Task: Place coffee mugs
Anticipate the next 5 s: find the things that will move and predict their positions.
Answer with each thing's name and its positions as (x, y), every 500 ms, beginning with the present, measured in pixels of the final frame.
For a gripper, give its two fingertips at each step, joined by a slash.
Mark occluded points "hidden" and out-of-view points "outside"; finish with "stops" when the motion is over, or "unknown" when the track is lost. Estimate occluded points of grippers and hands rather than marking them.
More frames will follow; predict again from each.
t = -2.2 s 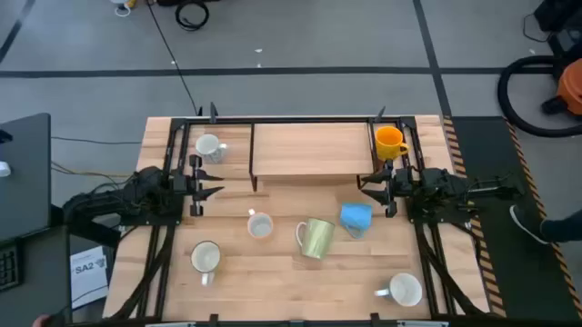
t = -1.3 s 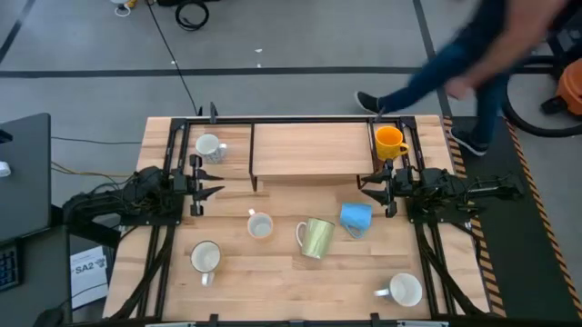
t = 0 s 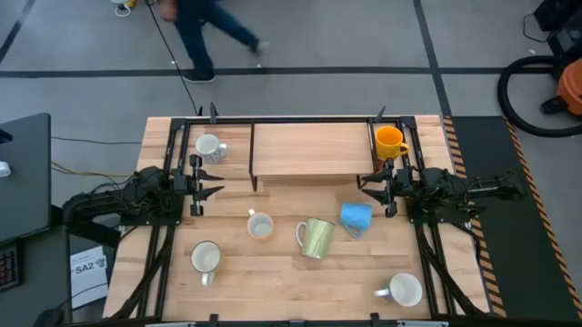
robot's right gripper: (362, 188)/(361, 178) (376, 178)/(372, 169) (386, 154)/(385, 144) (392, 124)/(398, 117) (400, 122)/(409, 115) (389, 142)/(397, 133) (383, 148)/(389, 138) (385, 149)/(391, 140) (385, 148)/(391, 140) (382, 152)/(386, 144) (382, 151)/(383, 150)

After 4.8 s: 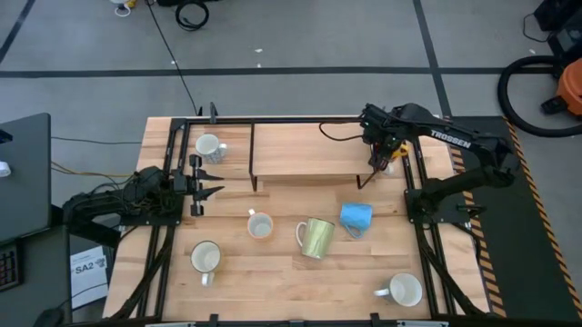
yellow mug: (389, 143) (393, 135) (397, 128) (391, 119) (368, 116) (359, 117) (360, 119) stops
robot's right gripper: (382, 152)/(383, 149) (385, 154)/(386, 152) (391, 140)/(391, 140) (379, 121)/(380, 120) (352, 120)/(353, 119) (349, 125)/(350, 124) (352, 129)/(353, 128) (351, 128)/(351, 127) (350, 129)/(350, 128) stops

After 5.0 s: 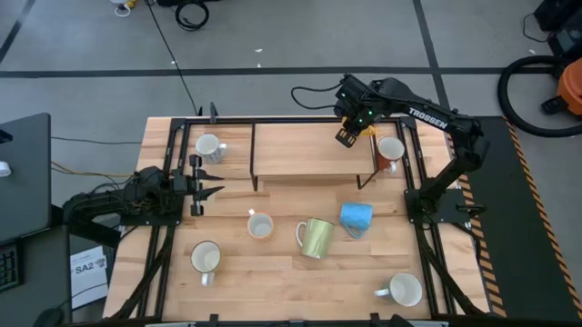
robot's left gripper: (224, 179)/(225, 187) (224, 179)/(225, 187) (224, 179)/(225, 187) (224, 179)/(225, 187) (224, 179)/(225, 187) (224, 179)/(224, 186) (208, 161)/(208, 169) (205, 141)/(208, 147) (210, 141)/(214, 146) (213, 144)/(218, 147) (213, 146)/(218, 149)
robot's right gripper: (347, 132)/(348, 131) (347, 134)/(348, 131) (345, 135)/(349, 129) (345, 136)/(350, 128) (343, 125)/(349, 117) (356, 122)/(362, 113) (365, 121)/(372, 111) (349, 120)/(354, 109) (340, 123)/(345, 112) stops

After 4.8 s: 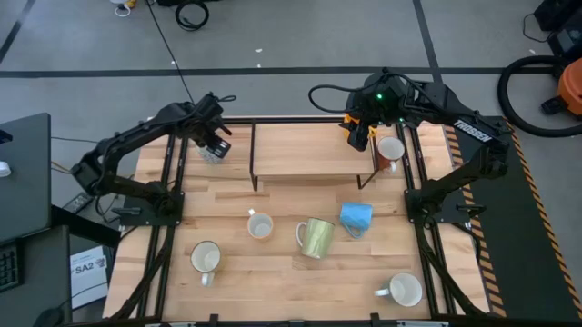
white patterned mug: (210, 149) (210, 149) (210, 149) (210, 149) (204, 145) (204, 131) (221, 115) (248, 109) (267, 117) (264, 120) (266, 124)
robot's left gripper: (213, 145)/(218, 148) (214, 150)/(219, 153) (215, 154)/(220, 157) (217, 155)/(218, 156) (211, 154)/(212, 155) (204, 142)/(205, 143) (217, 114)/(218, 115) (251, 120)/(252, 122) (265, 128)/(265, 130) stops

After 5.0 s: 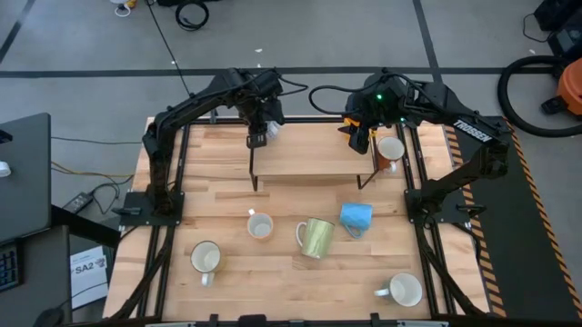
robot's left gripper: (263, 132)/(263, 134) (264, 133)/(265, 135) (264, 132)/(264, 135) (263, 129)/(265, 138) (264, 127)/(266, 136) (268, 114)/(270, 125) (263, 129)/(260, 139) (253, 154)/(252, 164) (248, 169)/(248, 180) stops
robot's right gripper: (338, 130)/(342, 118) (338, 130)/(342, 118) (338, 130)/(342, 118) (338, 130)/(342, 118) (338, 130)/(342, 118) (341, 138)/(344, 126) (355, 167)/(359, 156) (371, 204)/(377, 194) (383, 221)/(391, 213) (377, 227)/(385, 220) (369, 229)/(376, 223)

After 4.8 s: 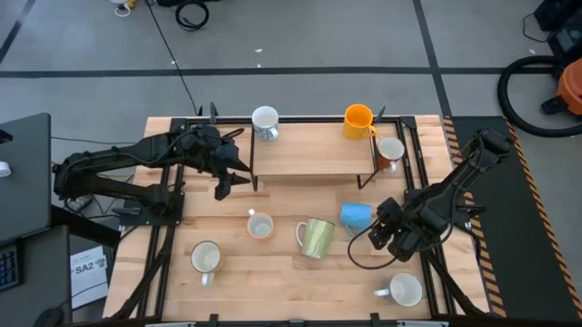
blue mug: (356, 218) (356, 218) (356, 217) (356, 216) (357, 214) (360, 223) (360, 211) (348, 173) (351, 150) (343, 152) (350, 153)
robot's right gripper: (372, 228)/(379, 222) (363, 229)/(370, 224) (360, 226)/(366, 221) (357, 223)/(361, 220) (358, 224)/(359, 223) (365, 235)/(365, 234) (363, 223)/(363, 222) (353, 181)/(353, 180) (355, 163)/(356, 162) (347, 162)/(348, 161) (361, 168)/(362, 167)

